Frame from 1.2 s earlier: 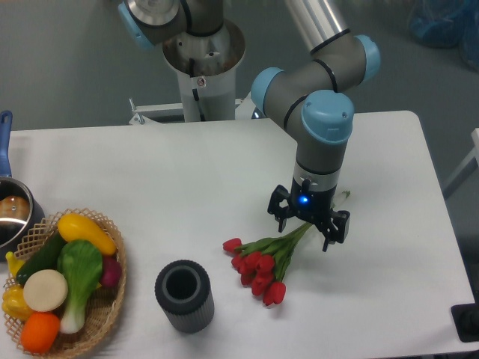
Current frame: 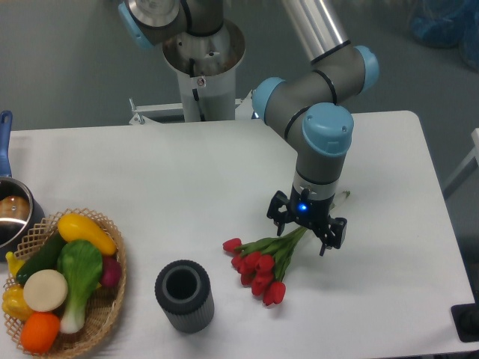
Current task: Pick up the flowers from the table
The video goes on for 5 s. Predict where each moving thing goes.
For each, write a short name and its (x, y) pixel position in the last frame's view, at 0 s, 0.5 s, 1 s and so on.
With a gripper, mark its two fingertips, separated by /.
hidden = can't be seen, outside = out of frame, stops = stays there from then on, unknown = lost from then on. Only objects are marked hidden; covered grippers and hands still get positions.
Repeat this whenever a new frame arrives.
bouquet of red tulips: (272, 257) (272, 257) (272, 257) (272, 257) (272, 258) (272, 258) (272, 259) (274, 262) (276, 266) (279, 271) (279, 267)
gripper: (320, 250)/(281, 232) (324, 248)/(288, 227) (320, 240)/(287, 218) (316, 242)/(284, 219) (313, 243)/(282, 221) (313, 244)/(284, 223) (307, 241)/(290, 229) (303, 239)/(295, 232) (311, 238)/(304, 233) (309, 245)/(301, 240) (311, 254)/(301, 248)

